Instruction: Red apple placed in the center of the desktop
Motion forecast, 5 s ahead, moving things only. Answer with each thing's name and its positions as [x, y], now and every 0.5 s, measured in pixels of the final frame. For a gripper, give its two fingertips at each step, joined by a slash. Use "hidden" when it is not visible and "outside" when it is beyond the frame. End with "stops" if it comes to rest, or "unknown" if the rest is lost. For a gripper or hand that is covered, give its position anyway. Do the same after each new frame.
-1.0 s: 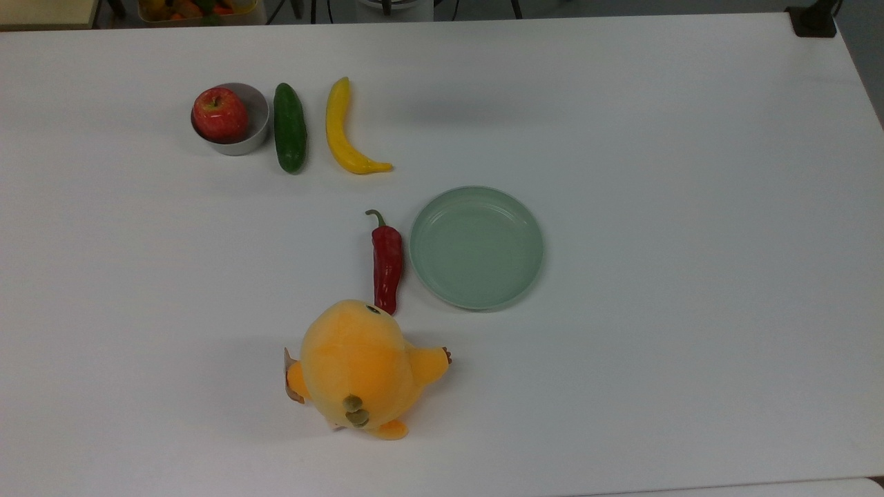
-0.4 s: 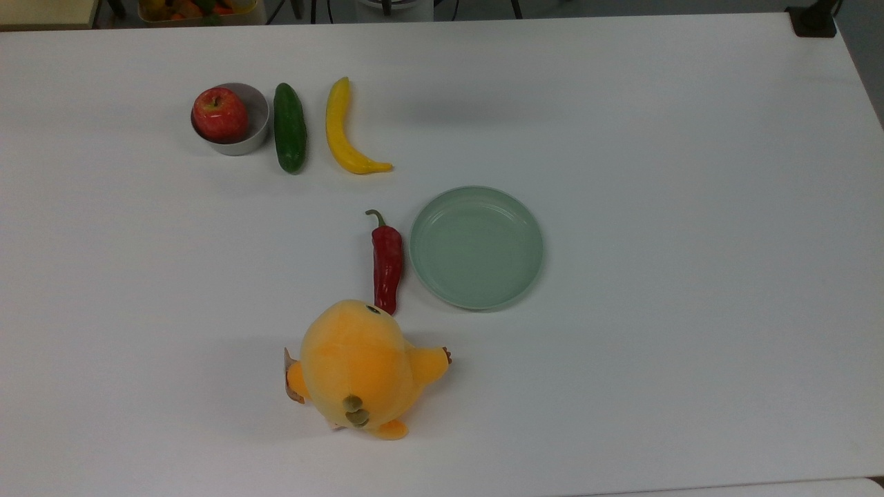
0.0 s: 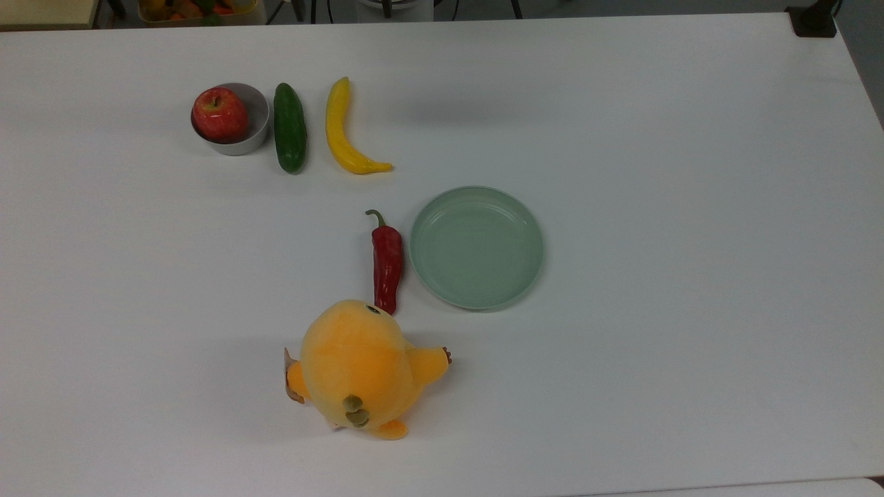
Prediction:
red apple: [221, 115] [221, 115] [221, 115] [221, 115] [221, 115] [221, 115] [221, 115] [221, 115] [224, 115] [217, 97] [221, 56]
gripper: [305, 14]/[384, 11] [307, 14]/[381, 7] [261, 42]/[326, 36] [194, 64]/[257, 65] [177, 86]/[237, 90] [185, 101]/[244, 103] [191, 105]/[249, 106] [194, 107]/[249, 108] [201, 109]/[243, 110] [195, 103]/[238, 104] [189, 42]/[238, 41]

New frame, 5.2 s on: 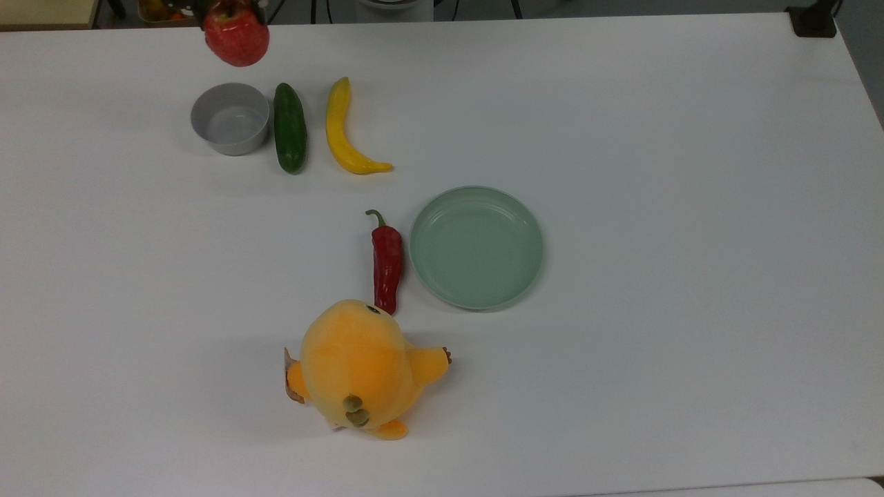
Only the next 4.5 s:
red apple: [236, 34] [323, 40] [426, 71] [470, 119] [479, 151] [481, 158] stops
gripper: [208, 24]/[259, 19] [289, 35]/[340, 25] [405, 60]/[454, 49] [448, 120]/[491, 109] [458, 150]/[498, 139] [458, 160]/[500, 149] [452, 160]/[507, 145] [451, 130]/[510, 116] [412, 34]/[485, 25] outside

